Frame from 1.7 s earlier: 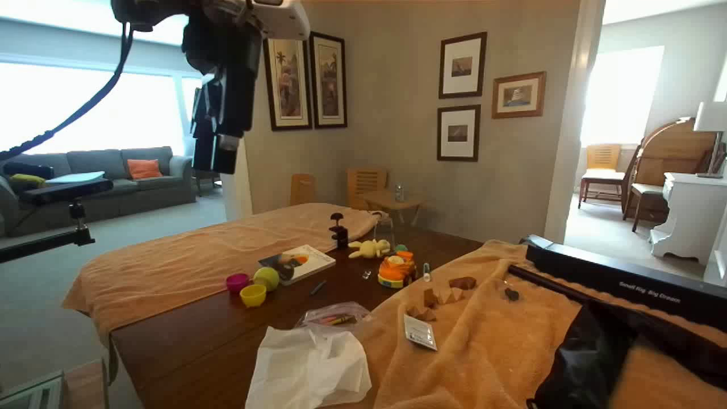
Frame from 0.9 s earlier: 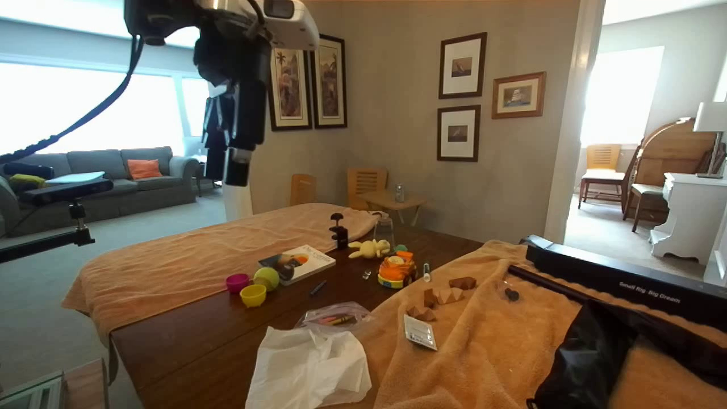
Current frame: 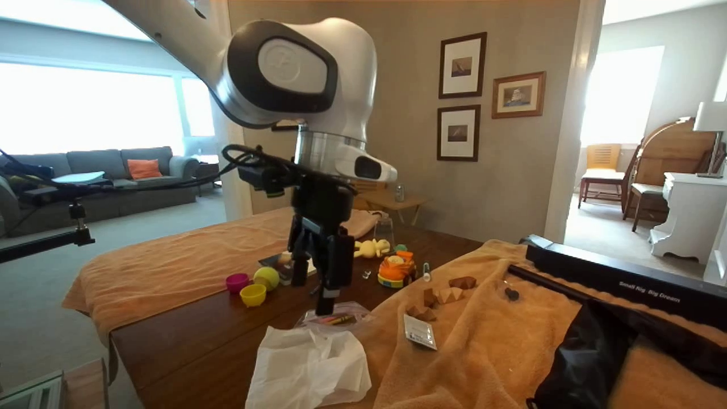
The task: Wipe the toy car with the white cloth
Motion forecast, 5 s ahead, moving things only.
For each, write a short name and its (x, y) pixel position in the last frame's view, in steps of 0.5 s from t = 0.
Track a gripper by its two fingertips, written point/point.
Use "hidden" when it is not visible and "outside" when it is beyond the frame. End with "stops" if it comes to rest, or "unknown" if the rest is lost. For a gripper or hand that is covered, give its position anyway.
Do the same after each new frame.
white cloth: (309, 368) (309, 368) (309, 368) (309, 368) (309, 368) (309, 368) (309, 368) (308, 369) (308, 370) (307, 369) (283, 364)
gripper: (324, 314)/(300, 288) (330, 335)/(307, 306) (350, 359)/(324, 334) (338, 379)/(313, 352) (320, 366)/(294, 342) (316, 365)/(287, 344) (311, 374)/(290, 359) (311, 383)/(289, 366) (303, 380)/(297, 376) (301, 376)/(301, 376) (275, 361)/(275, 361)

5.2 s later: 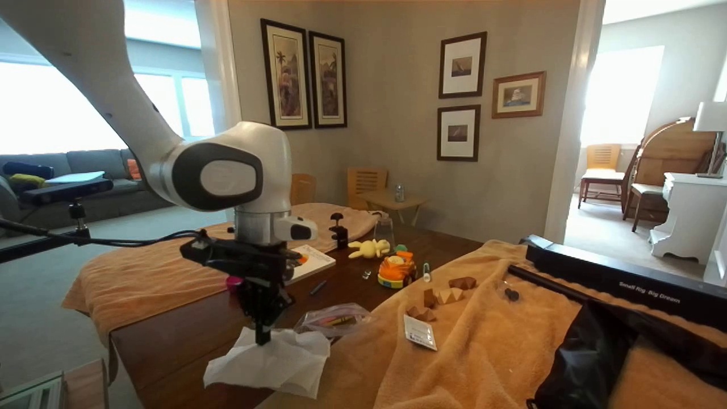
white cloth: (271, 362) (265, 320) (308, 259) (344, 241) (363, 234) (400, 234) (405, 247) (402, 261) (399, 269) stops
gripper: (265, 342)/(264, 342) (266, 291)/(266, 290) (307, 231)/(306, 230) (338, 215)/(338, 215) (363, 208)/(363, 208) (399, 210)/(398, 210) (401, 223)/(401, 223) (399, 244)/(399, 244) (392, 259)/(392, 259) (386, 260)/(385, 260) (382, 259)/(382, 259)

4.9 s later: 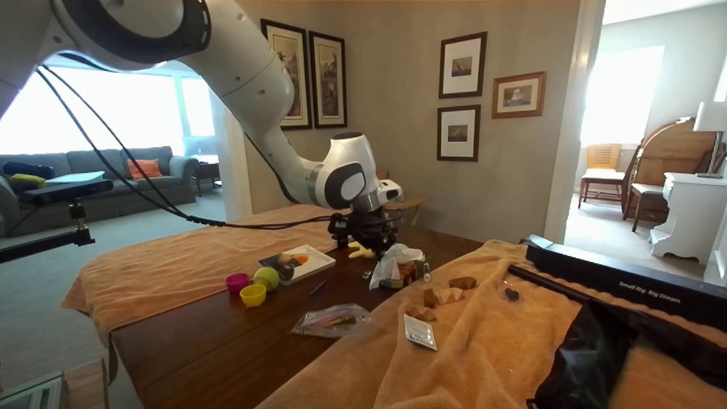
gripper: (381, 259)/(381, 259) (405, 256)/(404, 256) (413, 265)/(413, 265) (398, 265)/(398, 265) (389, 260)/(389, 260) (390, 252)/(389, 252) (378, 254)/(378, 254) (372, 257)/(371, 257) (394, 248)/(394, 248) (411, 249)/(411, 249) (396, 253)/(396, 253)

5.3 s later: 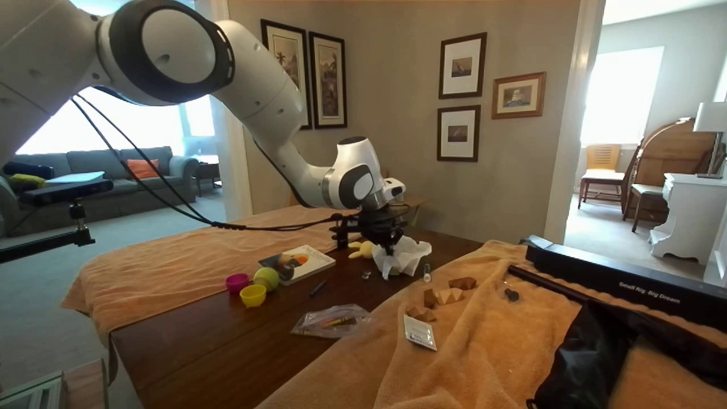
white cloth: (400, 256) (396, 250) (404, 260) (403, 258) (400, 253) (398, 250) (399, 253) (394, 263) (389, 272) (376, 283) (366, 291)
gripper: (390, 253)/(390, 253) (386, 250)/(385, 250) (399, 252)/(399, 252) (404, 255)/(404, 255) (394, 252)/(394, 252) (386, 249)/(386, 249) (391, 250)/(390, 250) (404, 255)/(404, 255) (394, 262)/(394, 262) (369, 273)/(369, 273) (368, 281)/(368, 281)

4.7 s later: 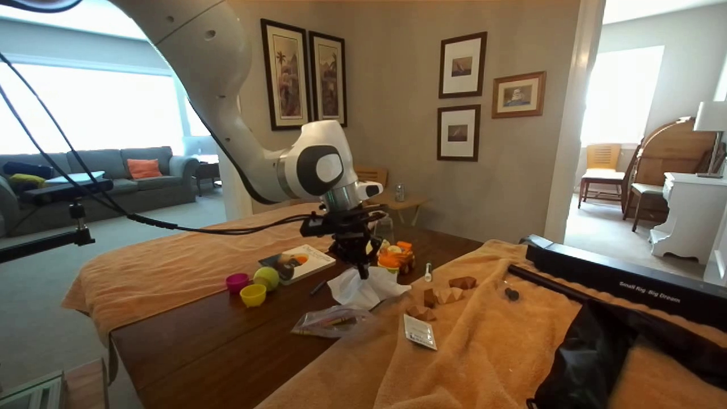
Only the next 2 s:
gripper: (365, 277)/(365, 277) (370, 283)/(369, 283) (363, 296)/(363, 296) (366, 295)/(358, 295) (352, 266)/(326, 267)

